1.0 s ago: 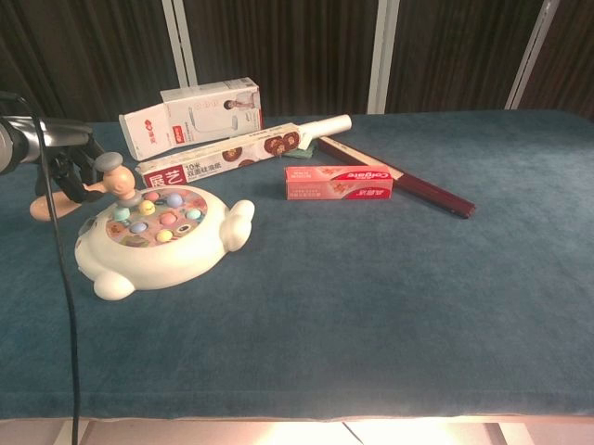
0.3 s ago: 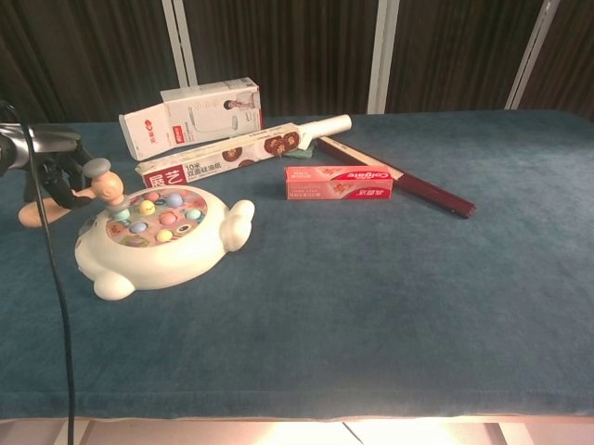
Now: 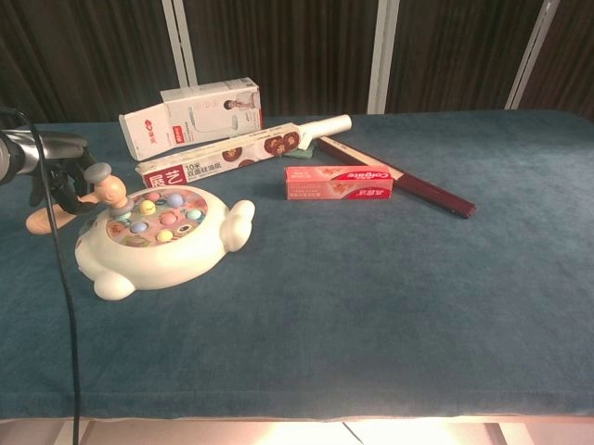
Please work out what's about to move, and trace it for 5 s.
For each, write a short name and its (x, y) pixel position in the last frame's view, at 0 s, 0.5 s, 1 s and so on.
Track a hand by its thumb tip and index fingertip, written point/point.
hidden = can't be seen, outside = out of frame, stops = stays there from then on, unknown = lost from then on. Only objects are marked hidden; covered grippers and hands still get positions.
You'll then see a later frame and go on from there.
peach toy hammer with grey ends: (85, 201) (98, 187) (115, 181) (117, 192) (111, 181) (43, 189) (0, 232) (0, 256) (0, 263) (0, 257) (0, 248)
black and silver robot hand: (84, 191)/(89, 207) (98, 176)/(102, 192) (112, 171)/(119, 185) (115, 181)/(121, 196) (109, 171)/(116, 187) (71, 157)/(77, 173) outside outside outside outside outside

